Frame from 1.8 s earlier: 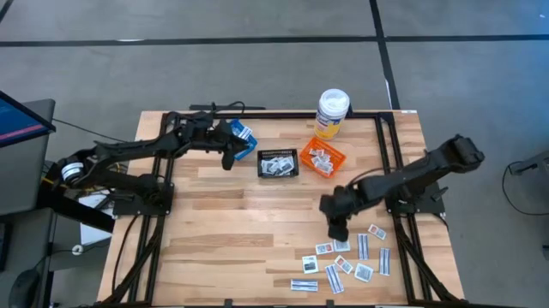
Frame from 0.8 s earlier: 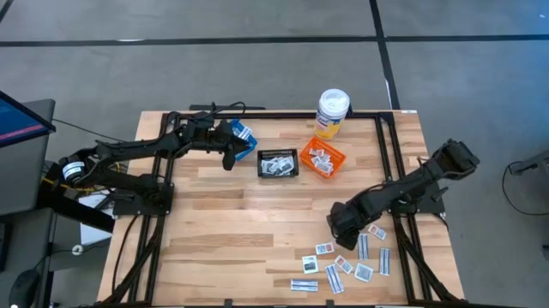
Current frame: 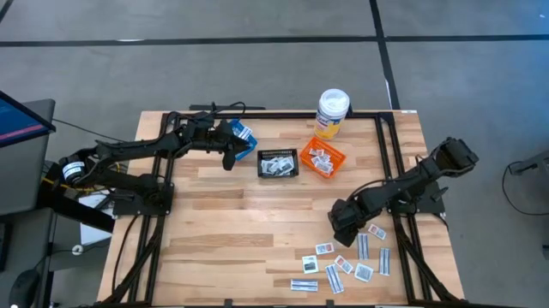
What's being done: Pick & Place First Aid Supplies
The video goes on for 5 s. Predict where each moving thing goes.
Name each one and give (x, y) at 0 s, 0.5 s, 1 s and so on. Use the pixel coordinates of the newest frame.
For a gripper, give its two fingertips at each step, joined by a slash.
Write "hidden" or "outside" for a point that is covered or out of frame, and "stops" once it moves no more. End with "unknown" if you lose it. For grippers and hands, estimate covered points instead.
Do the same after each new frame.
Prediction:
square blue-and-white wipe packet: (341, 243) (337, 242) (308, 203) (284, 169) (285, 160) stops
small red-and-white ointment packet: (324, 248) (324, 248) (323, 249) (323, 249) (323, 249) (323, 249) (323, 249) (322, 249) (317, 248) (313, 245) hidden
robot's right gripper: (348, 231)/(351, 226) (341, 233)/(341, 233) (315, 220)/(315, 220) (289, 163)/(289, 163) (290, 155)/(291, 155) (287, 171)/(289, 165) (311, 232)/(309, 220) (328, 256)/(326, 243) (321, 248)/(319, 237) (318, 240)/(318, 238) (322, 223)/(322, 223)

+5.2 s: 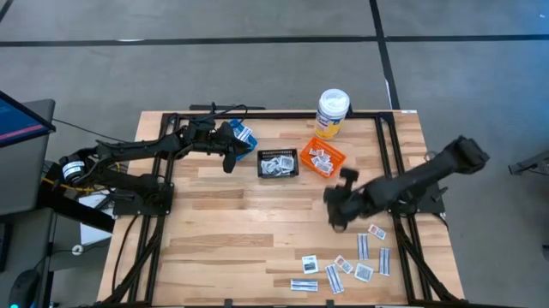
long blue-striped bandage: (363, 246) (363, 246) (363, 246) (363, 246) (363, 246) (363, 246) (358, 242) (316, 189) (293, 166) (287, 163) (286, 163)
robot's left gripper: (250, 147)/(251, 151) (250, 147)/(251, 151) (250, 147)/(251, 151) (250, 147)/(251, 151) (250, 147)/(250, 151) (250, 147)/(250, 151) (250, 147)/(251, 151) (257, 166)/(256, 170) (277, 175)/(277, 180) (282, 168)/(283, 173) (282, 164)/(283, 168)
robot's right gripper: (329, 194)/(329, 194) (328, 157)/(329, 156) (323, 168)/(326, 160) (342, 207)/(346, 199) (360, 239)/(366, 235) (360, 241)/(366, 238) (357, 236)/(357, 236) (314, 184)/(314, 184) (293, 161)/(293, 161) (290, 158)/(290, 158) (289, 157)/(289, 157)

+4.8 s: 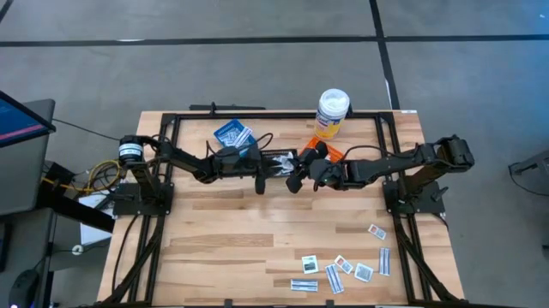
long blue-striped bandage: (286, 163) (287, 163) (284, 163) (283, 163) (287, 169) (289, 174) (287, 175) (286, 175) (285, 175) (280, 167) (255, 145)
robot's left gripper: (282, 164)/(283, 168) (282, 164)/(283, 169) (282, 165)/(283, 169) (282, 167)/(282, 167) (281, 169)/(281, 170) (282, 180)/(282, 181) (282, 180)/(282, 180) (282, 178)/(282, 178) (282, 178)/(282, 178) (280, 171)/(280, 171) (256, 136)/(256, 137)
robot's right gripper: (288, 157)/(288, 156) (291, 159)/(291, 159) (285, 159)/(285, 159) (286, 158)/(286, 157) (286, 168)/(289, 162) (290, 182)/(292, 174) (286, 175)/(288, 169) (286, 174)/(287, 174) (287, 171)/(288, 168) (290, 174)/(291, 171) (297, 176)/(299, 172)

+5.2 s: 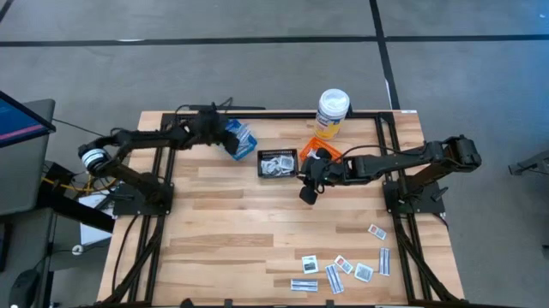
long blue-striped bandage: (239, 133) (231, 134) (229, 127) (230, 128) (234, 133) stops
robot's left gripper: (237, 135)/(237, 136) (237, 146)/(237, 147) (231, 139)/(231, 139) (224, 132)/(227, 134) (228, 129)/(232, 133) (236, 148)/(239, 152) (248, 157)/(250, 163) stops
robot's right gripper: (297, 176)/(299, 172) (297, 176)/(299, 172) (297, 176)/(299, 172) (297, 176)/(299, 172) (297, 176)/(299, 172) (297, 176)/(299, 172) (293, 180)/(294, 175) (286, 180)/(286, 174) (301, 217)/(300, 207) (315, 247)/(313, 236) (311, 257)/(308, 248)

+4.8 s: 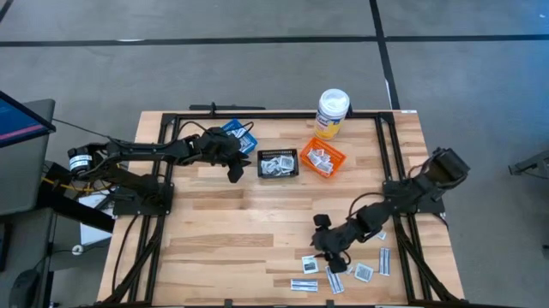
square green-and-white wipe packet: (310, 264) (310, 264) (310, 264) (304, 239) (293, 196) (285, 184) (281, 178) (280, 175) (277, 174) (277, 180) (275, 185)
robot's left gripper: (248, 158)/(250, 163) (248, 158)/(250, 163) (248, 158)/(250, 163) (251, 160)/(253, 165) (272, 170)/(273, 176) (277, 176)/(278, 180) (277, 176)/(278, 181) (277, 176)/(278, 180) (276, 178)/(277, 179) (277, 184)/(277, 185) (277, 186)/(277, 187)
robot's right gripper: (314, 255)/(311, 244) (312, 262)/(308, 253) (311, 258)/(311, 256) (306, 237)/(306, 237) (292, 185)/(292, 184) (283, 179)/(283, 179) (287, 177)/(287, 177) (280, 177)/(280, 177) (278, 176)/(278, 173) (276, 185)/(278, 175) (275, 191)/(276, 184)

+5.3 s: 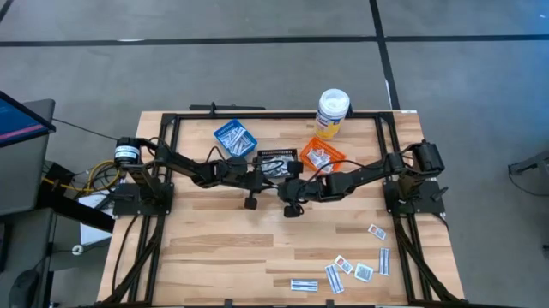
robot's right gripper: (276, 187)/(276, 187) (282, 182)/(282, 181) (280, 188)/(281, 182) (278, 190)/(281, 178) (276, 184)/(276, 182) (276, 182)/(276, 181) (282, 184)/(282, 181) (281, 183)/(281, 182) (279, 185)/(280, 182) (277, 183)/(277, 182) (270, 179)/(271, 176)

